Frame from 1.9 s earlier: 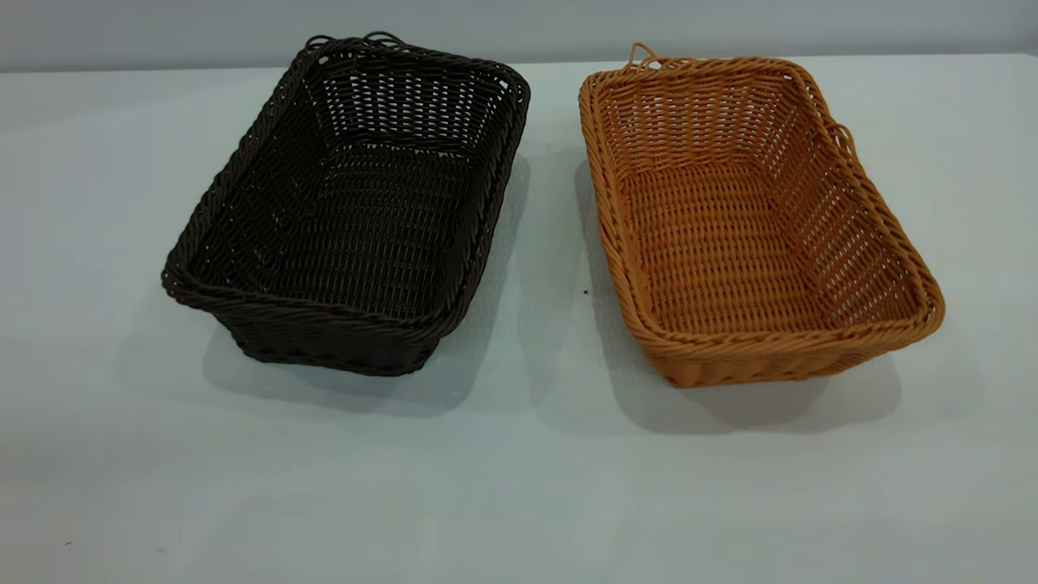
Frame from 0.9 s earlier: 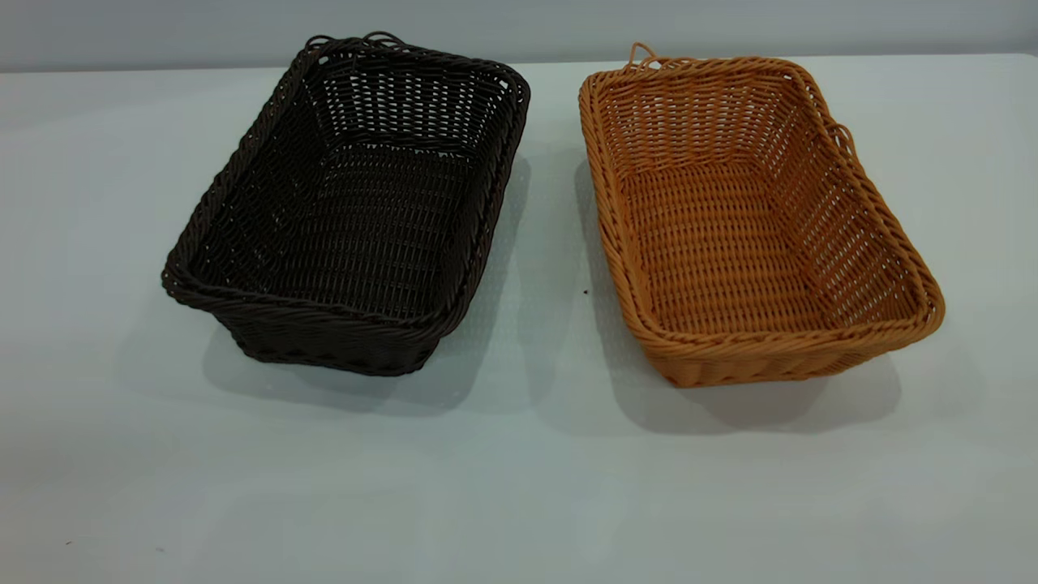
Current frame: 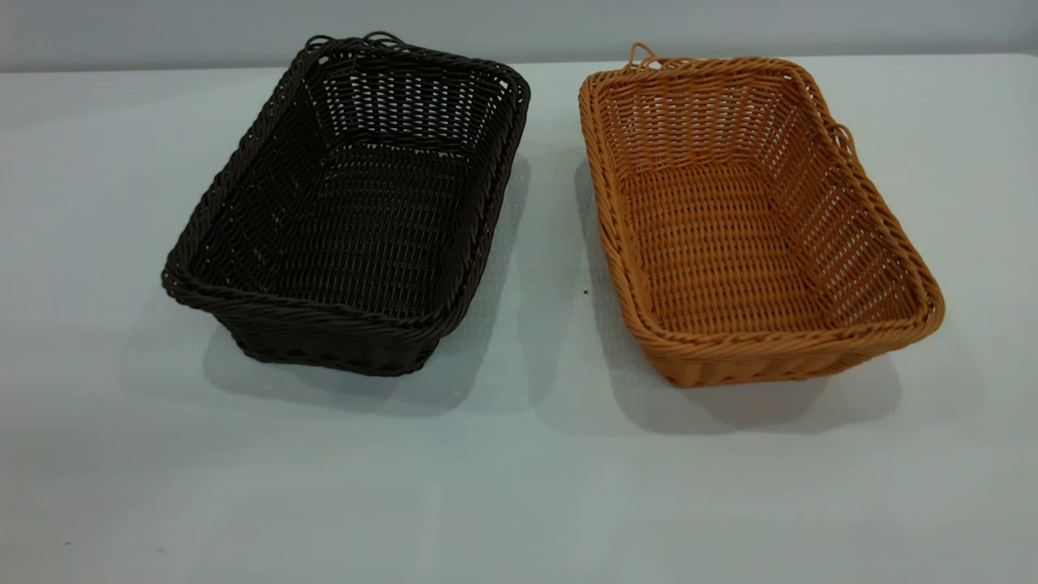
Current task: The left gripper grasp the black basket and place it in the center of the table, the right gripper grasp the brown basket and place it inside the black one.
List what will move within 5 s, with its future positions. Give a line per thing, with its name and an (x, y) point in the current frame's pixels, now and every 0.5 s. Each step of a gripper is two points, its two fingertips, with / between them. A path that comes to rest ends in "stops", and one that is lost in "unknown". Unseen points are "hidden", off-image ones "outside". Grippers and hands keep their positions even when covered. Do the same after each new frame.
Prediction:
black wicker basket: (352, 206) (352, 206) (352, 206) (352, 206) (352, 206) (352, 206) (352, 206) (352, 206) (348, 213) (345, 210) (431, 256)
brown wicker basket: (749, 221) (749, 221) (749, 221) (749, 221) (749, 221) (749, 221) (749, 221) (749, 221) (726, 213) (763, 84) (757, 21)
robot's left gripper: outside outside outside (1, 13)/outside (22, 14)/outside (84, 82)/(140, 71) (197, 116)/(250, 111) (237, 193)/(287, 194) (260, 226)/(278, 226) (254, 200)/(262, 202) (381, 189)/(383, 196)
robot's right gripper: outside outside (949, 208)/(1018, 271) (687, 303)/(759, 389) (651, 320)/(693, 400) (728, 320)/(759, 385) (737, 321)/(767, 384) (740, 322)/(769, 383) (763, 355)/(768, 366) (873, 203)/(877, 211) (883, 64)/(887, 72)

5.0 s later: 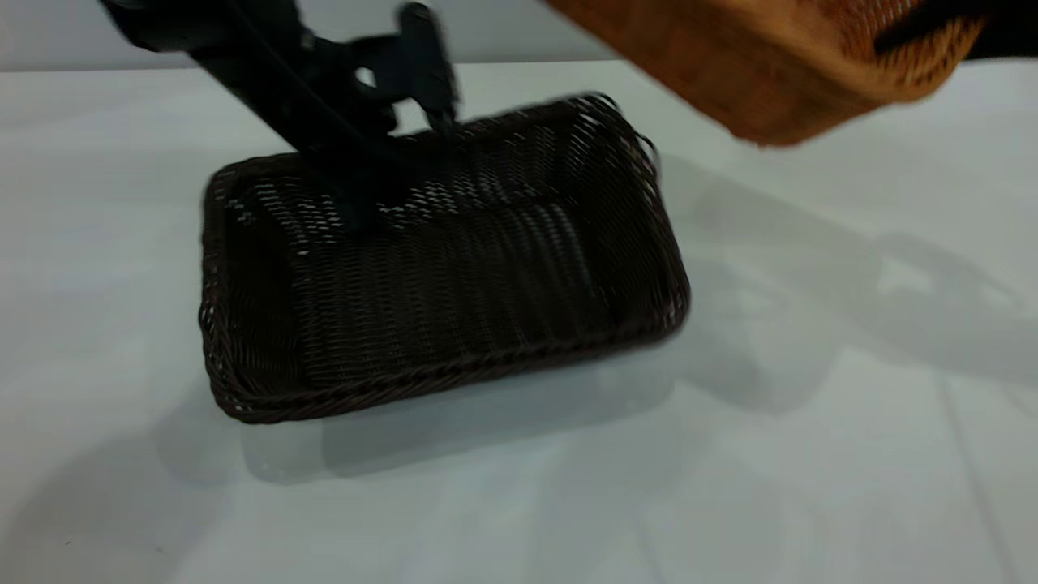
black wicker basket: (441, 261) (474, 272) (475, 263) (483, 258) stops
brown wicker basket: (754, 19) (770, 10) (775, 6) (860, 4) (808, 48) (649, 128) (490, 208) stops
robot's left gripper: (394, 192)/(395, 199) (464, 197)/(464, 205) (468, 179)/(466, 208) (495, 101)/(491, 148) outside outside outside outside outside outside outside
robot's right gripper: (883, 51)/(887, 60) (882, 7)/(886, 17) (880, 2)/(884, 11) outside (904, 36)/(909, 45) (691, 172)/(698, 177) (689, 218)/(699, 223) (652, 202)/(728, 231) outside outside outside

